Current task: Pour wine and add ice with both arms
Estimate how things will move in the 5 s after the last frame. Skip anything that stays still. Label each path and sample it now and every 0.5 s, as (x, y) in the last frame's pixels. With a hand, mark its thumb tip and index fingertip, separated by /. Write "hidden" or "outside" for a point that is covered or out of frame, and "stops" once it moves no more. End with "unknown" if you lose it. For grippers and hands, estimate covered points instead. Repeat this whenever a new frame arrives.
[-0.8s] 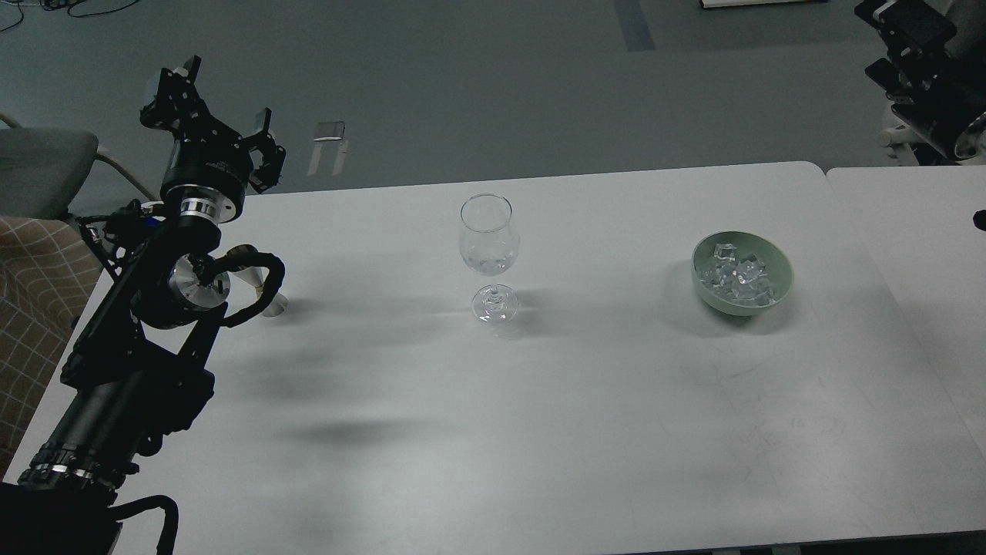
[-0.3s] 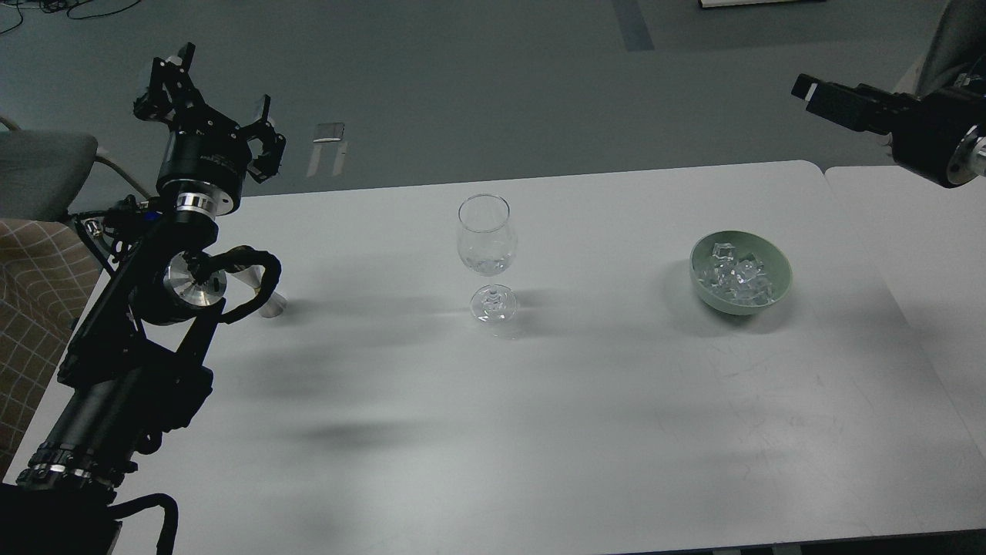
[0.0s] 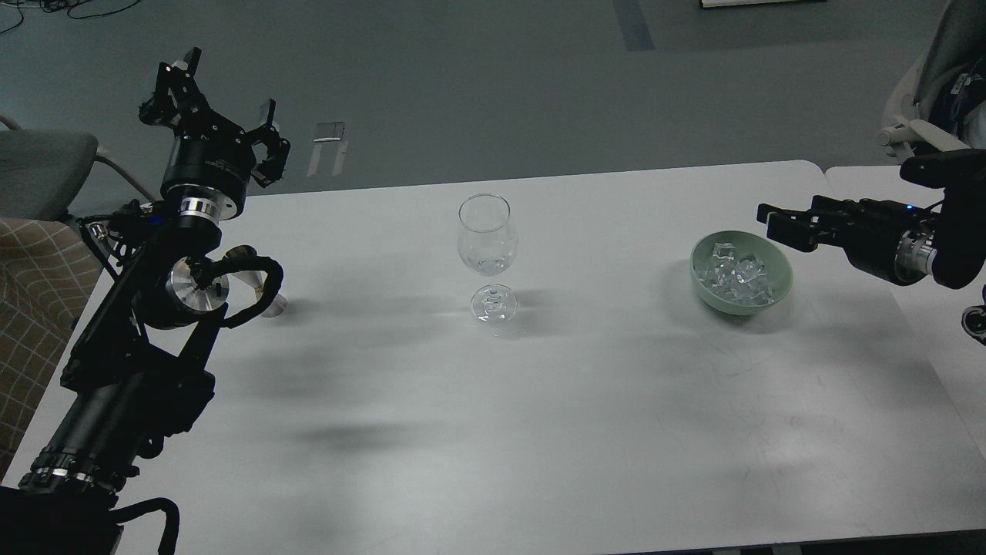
clear ice cube: (749, 270) (749, 270) (749, 270) (749, 270) (751, 268) (705, 223) (634, 155) (563, 98) (527, 134) (498, 173) (494, 183)
left robot hand: (271, 102)/(197, 49) (278, 113)/(204, 64) (278, 120)/(204, 72) (277, 122)/(203, 75) (277, 123)/(203, 76) (275, 123)/(201, 75) (271, 122)/(197, 75) stops
right robot hand: (815, 202)/(760, 211) (785, 235)/(740, 246) (765, 249)/(726, 262) (759, 259)/(727, 271) (761, 264)/(737, 272) (716, 220)/(693, 228) (645, 153)/(620, 161) (574, 97)/(546, 104) (537, 132)/(510, 140) (507, 170)/(481, 179) (503, 180)/(477, 189)

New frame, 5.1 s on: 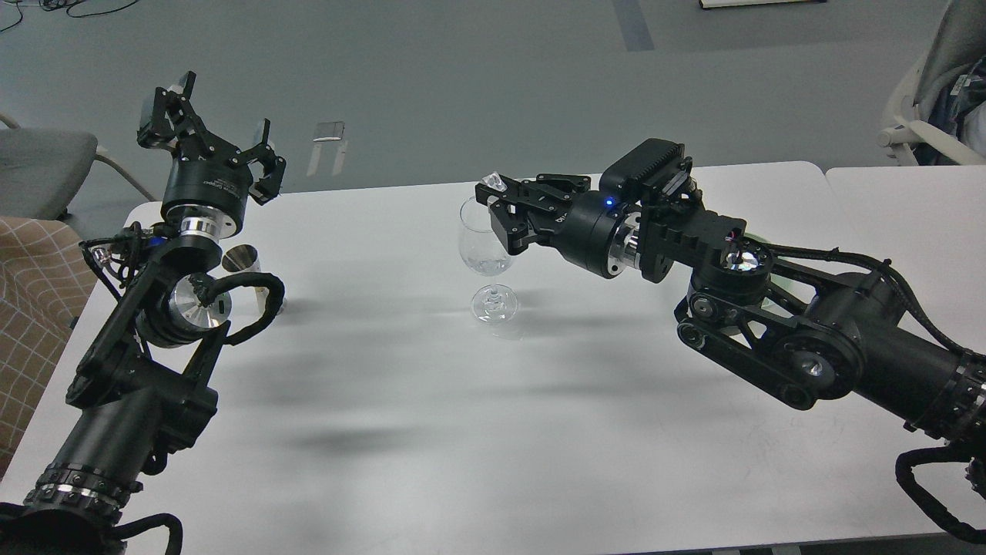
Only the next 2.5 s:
clear ice cube: (495, 183) (488, 256) stops
left robot hand: (267, 120)/(193, 72) (267, 120)/(191, 72) (267, 122)/(191, 76) (264, 112)/(188, 65) (264, 97)/(186, 49) (267, 91)/(190, 45)
right robot hand: (504, 180)/(478, 190) (495, 171)/(471, 187) (528, 87)/(468, 111) (635, 31)/(612, 27) (727, 38)/(765, 11) (783, 45)/(861, 2)

